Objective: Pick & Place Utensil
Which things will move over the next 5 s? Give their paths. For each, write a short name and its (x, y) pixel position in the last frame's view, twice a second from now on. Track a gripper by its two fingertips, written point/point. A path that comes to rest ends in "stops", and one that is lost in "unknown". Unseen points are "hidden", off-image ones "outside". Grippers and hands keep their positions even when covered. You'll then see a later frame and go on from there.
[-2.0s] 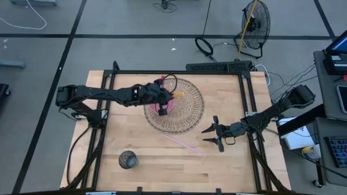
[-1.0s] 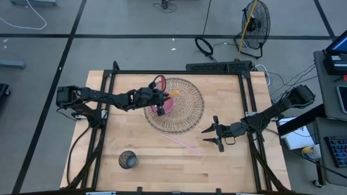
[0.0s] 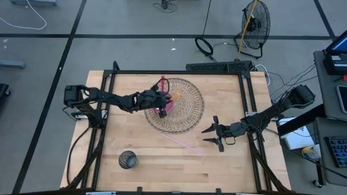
robot's left gripper: (171, 98)/(172, 100) (171, 99)/(171, 101) (171, 99)/(172, 102) (171, 99)/(172, 102) (171, 98)/(173, 102) (167, 100)/(168, 104) (158, 113)/(158, 118) (150, 129)/(150, 134) (137, 142)/(136, 147) (128, 148)/(128, 152) (129, 152)/(129, 156)

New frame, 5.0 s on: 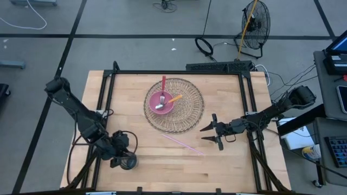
dark translucent cup: (128, 160) (127, 160) (131, 159) (134, 157) (142, 154) (152, 150) (161, 148) (165, 148) (169, 147) stops
robot's left gripper: (129, 152)/(129, 156) (130, 151)/(130, 154) (131, 151)/(131, 152) (134, 148)/(134, 149) (142, 146)/(142, 146) (154, 139)/(154, 140) (165, 139)/(165, 140) (170, 138)/(170, 140) (172, 139)/(171, 141) (173, 136)/(172, 140) (172, 130)/(170, 137)

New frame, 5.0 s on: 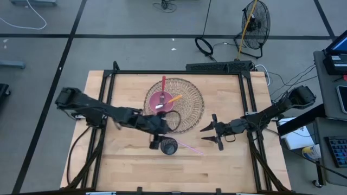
dark translucent cup: (169, 146) (169, 146) (169, 146) (169, 146) (170, 145) (170, 145) (171, 144) (172, 144) (173, 144) (175, 139) (183, 125)
robot's left gripper: (173, 131)/(171, 138) (152, 124)/(153, 130) (146, 124)/(147, 130) stops
robot's right gripper: (201, 138)/(200, 132) (194, 142)/(193, 135) (177, 144)/(176, 137) (170, 144)/(169, 136) (168, 142)/(168, 136) (169, 142)/(168, 137) (168, 138)/(168, 136) (168, 137)/(168, 137) (168, 137)/(168, 137) (171, 136)/(171, 135) (177, 123)/(177, 123)

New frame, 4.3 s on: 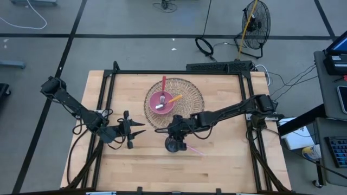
dark translucent cup: (173, 144) (180, 130) (187, 116) (192, 104) (190, 102) (188, 100) stops
robot's right gripper: (170, 137)/(170, 136) (174, 129)/(174, 129) (183, 112)/(183, 111) (193, 96)/(193, 95) (191, 92)/(192, 92) (188, 92)/(188, 91) (188, 90)/(188, 90) (189, 92)/(189, 91) (188, 93)/(188, 93) (186, 95)/(188, 93) (184, 92)/(186, 89)

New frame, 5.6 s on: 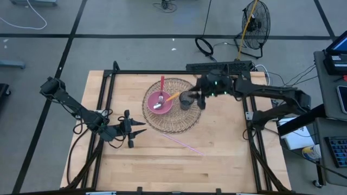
robot's right gripper: (187, 95)/(188, 90) (189, 132)/(188, 127) (184, 143)/(184, 138) (175, 143)/(175, 138) (175, 141)/(176, 137) (176, 142)/(177, 138) (179, 144)/(180, 139) (179, 143)/(180, 142) (179, 143)/(180, 143) (178, 143)/(178, 143) (176, 140)/(176, 140)

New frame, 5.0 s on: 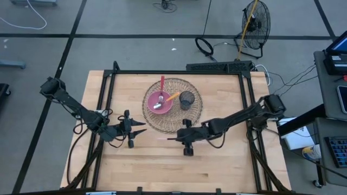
pink straw: (180, 139) (179, 130) (182, 121) (183, 112) (183, 104) (183, 98) (184, 92) (188, 89) (193, 89) (191, 88) (188, 86)
robot's right gripper: (176, 140)/(176, 140) (179, 130)/(179, 130) (182, 121)/(182, 121) (183, 112)/(183, 112) (183, 104)/(183, 104) (183, 98)/(183, 97) (184, 92)/(184, 92) (188, 88)/(188, 88) (192, 88)/(192, 88) (191, 87)/(191, 87) (187, 84)/(187, 84)

